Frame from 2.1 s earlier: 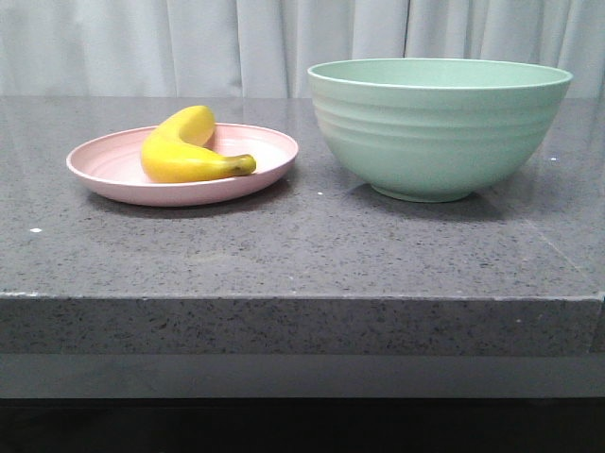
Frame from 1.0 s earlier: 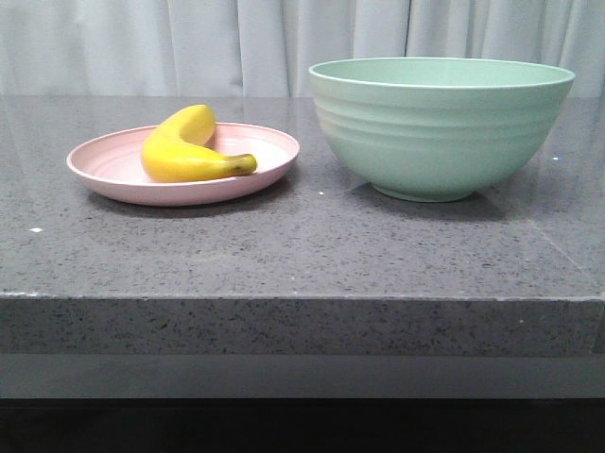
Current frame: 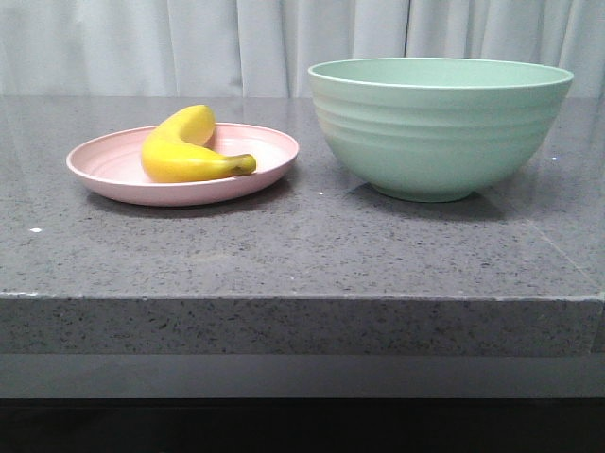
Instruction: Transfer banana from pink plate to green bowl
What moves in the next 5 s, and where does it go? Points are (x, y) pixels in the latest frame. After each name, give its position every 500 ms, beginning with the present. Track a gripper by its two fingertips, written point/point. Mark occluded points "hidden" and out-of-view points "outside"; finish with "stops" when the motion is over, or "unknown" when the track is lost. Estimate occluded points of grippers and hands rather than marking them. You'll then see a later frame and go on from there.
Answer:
yellow banana: (183, 151) (183, 151) (183, 151) (183, 151) (183, 151) (183, 151) (185, 141) (182, 80) hidden hidden hidden
left black gripper: outside outside outside (73, 67)/(171, 74) (95, 105)/(188, 107) (123, 155)/(210, 150) (144, 152)/(203, 147) (141, 84)/(199, 83) outside outside outside

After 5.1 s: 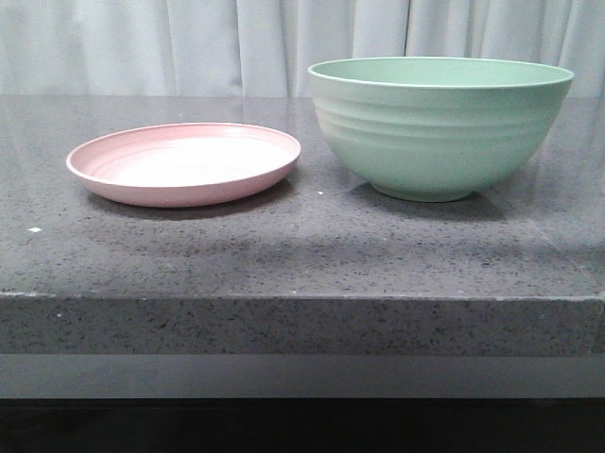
yellow banana: hidden hidden hidden hidden (165, 33) (272, 17) (397, 16) (434, 52) (452, 79) (467, 85) (465, 90)

